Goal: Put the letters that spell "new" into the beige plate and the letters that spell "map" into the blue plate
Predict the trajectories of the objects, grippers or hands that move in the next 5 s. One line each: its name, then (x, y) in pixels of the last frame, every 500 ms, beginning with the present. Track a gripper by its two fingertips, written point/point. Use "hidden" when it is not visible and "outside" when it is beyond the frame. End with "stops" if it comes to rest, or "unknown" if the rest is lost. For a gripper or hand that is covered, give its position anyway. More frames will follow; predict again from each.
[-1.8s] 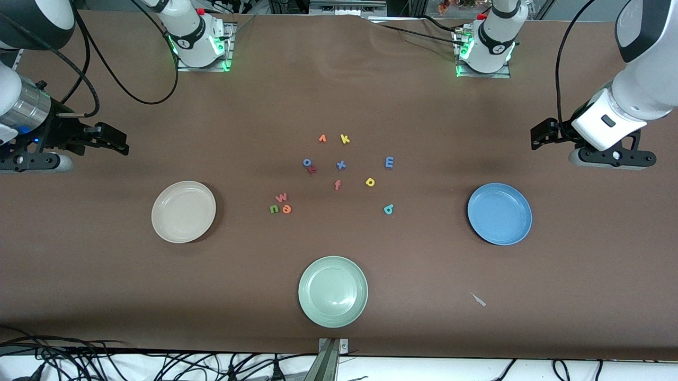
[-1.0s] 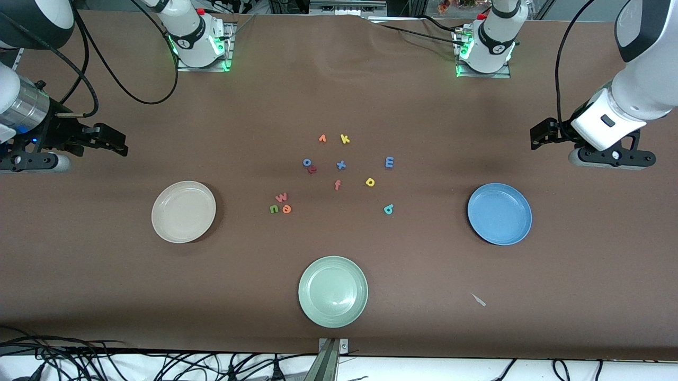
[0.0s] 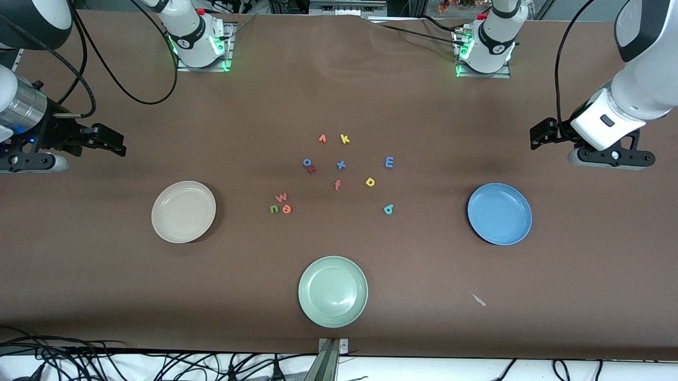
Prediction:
robot's left gripper: (533, 146)/(573, 149) (533, 146)/(572, 149) (533, 146)/(572, 149) (527, 149)/(568, 153) (527, 149)/(569, 154) (527, 149)/(569, 154) (527, 149)/(568, 154) (526, 149)/(568, 154) (526, 150)/(568, 154) (529, 150)/(571, 154) (519, 148)/(560, 153)
robot's right gripper: (83, 153)/(123, 153) (81, 153)/(121, 153) (79, 153)/(119, 153) (75, 153)/(115, 154) (75, 153)/(115, 154) (72, 153)/(112, 154) (70, 153)/(109, 154) (76, 152)/(116, 153) (99, 154)/(139, 153) (162, 178)/(197, 179) (210, 193)/(241, 196)

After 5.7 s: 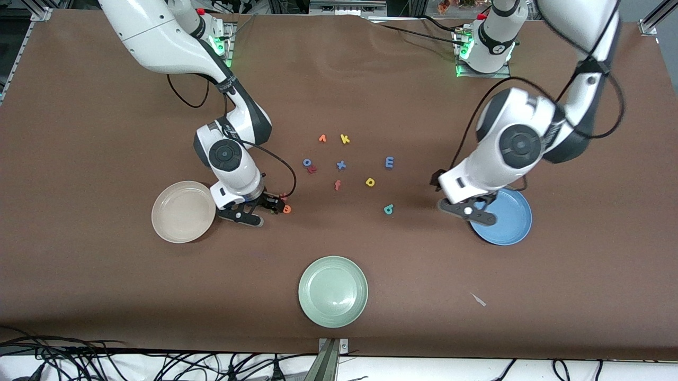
green letter n: hidden hidden (273, 210) hidden hidden hidden hidden (272, 210) (267, 210) (253, 213) hidden
robot's left gripper: (438, 188)/(469, 199) (387, 193)/(413, 206) (379, 201)/(399, 212) (382, 201)/(398, 210) (384, 202)/(396, 210) (384, 204)/(396, 211) (382, 206)/(394, 213) (387, 207)/(394, 212) (448, 214)/(456, 218) (489, 210)/(497, 216) (470, 205)/(494, 223)
robot's right gripper: (250, 204)/(276, 211) (256, 206)/(281, 213) (261, 207)/(284, 213) (257, 210)/(282, 215) (253, 209)/(277, 214) (255, 209)/(277, 214) (256, 209)/(278, 214) (262, 207)/(282, 212) (269, 209)/(279, 212) (251, 212)/(259, 213) (197, 207)/(206, 207)

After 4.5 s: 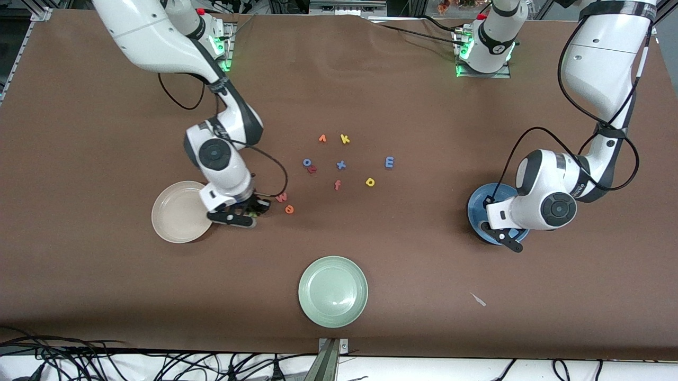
green letter n: (253, 213) hidden hidden hidden (197, 194) (197, 194) (197, 194) (197, 194) (197, 194) (197, 194) hidden
robot's left gripper: (489, 210)/(497, 216) (470, 205)/(494, 223) (438, 195)/(465, 210) (422, 194)/(450, 209) (415, 195)/(444, 210) (415, 196)/(445, 211) (375, 175)/(404, 188) (360, 173)/(386, 185) (357, 172)/(381, 184) (359, 175)/(383, 185) (365, 178)/(374, 183)
robot's right gripper: (251, 212)/(259, 213) (197, 207)/(206, 207) (191, 198)/(211, 199) (233, 191)/(254, 196) (263, 191)/(282, 198) (268, 196)/(287, 203) (270, 195)/(289, 202) (269, 194)/(288, 201) (270, 195)/(283, 201) (272, 197)/(282, 200) (243, 202)/(254, 205)

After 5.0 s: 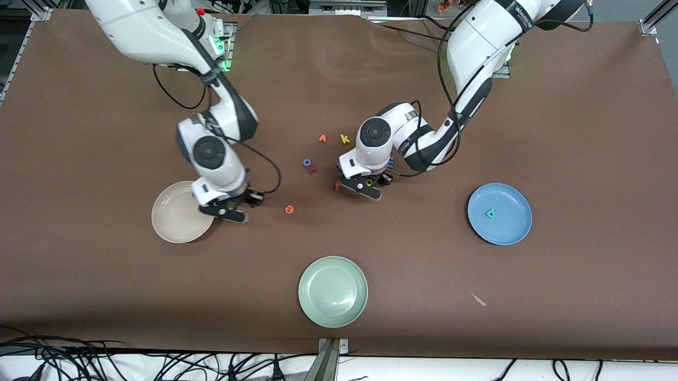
yellow letter a: (370, 182) hidden hidden hidden hidden hidden (483, 202) hidden (483, 202) stops
robot's left gripper: (365, 179)/(374, 183) (371, 185)/(379, 188) (410, 193)/(418, 197) (457, 207)/(464, 212) (484, 203)/(491, 209) (486, 196)/(499, 206) (482, 198)/(507, 217) (444, 186)/(471, 203) (403, 166)/(430, 176) (382, 163)/(409, 167) (375, 156)/(399, 160)
robot's right gripper: (238, 202)/(249, 205) (186, 204)/(198, 205) (173, 205)/(185, 204) (187, 205)/(207, 206) (243, 204)/(264, 209) (275, 205)/(295, 212) (276, 206)/(295, 212) (280, 209)/(294, 213) (277, 215)/(285, 218) (225, 218)/(234, 220) (183, 214)/(192, 214)

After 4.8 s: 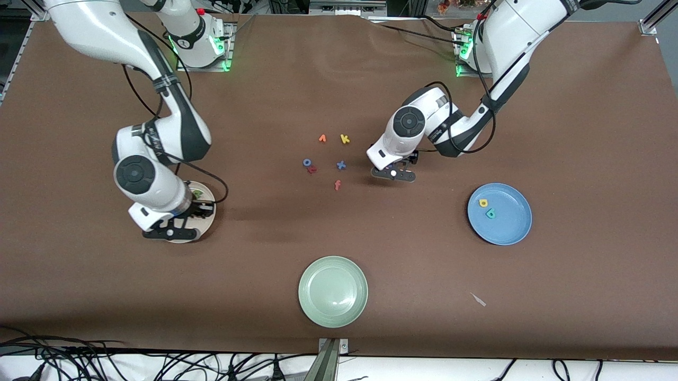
blue letter m: hidden hidden (389, 162) hidden hidden hidden hidden hidden hidden (503, 211) (503, 211)
robot's left gripper: (376, 158)/(402, 162) (375, 157)/(399, 162) (375, 154)/(397, 158) (378, 157)/(397, 162) (384, 160)/(392, 162) (396, 167)/(403, 169) (447, 182)/(455, 185) (501, 199)/(508, 203) (499, 203)/(506, 207) (504, 206)/(517, 214) (507, 195)/(538, 211)
robot's right gripper: (192, 215)/(202, 215) (187, 214)/(196, 214) (188, 214)/(202, 213) (180, 212)/(199, 212) (154, 188)/(178, 190) (127, 161)/(156, 161) (119, 155)/(151, 155) (111, 154)/(149, 154) (90, 150)/(129, 151) (86, 150)/(125, 152) (71, 152)/(111, 154)

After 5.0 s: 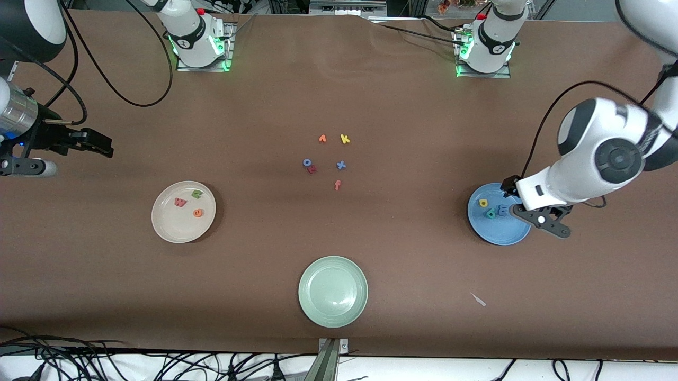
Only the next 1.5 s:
robot's left gripper: (507, 194)/(539, 210) (530, 184)/(568, 195) (545, 147)/(588, 151) (547, 137)/(589, 141)

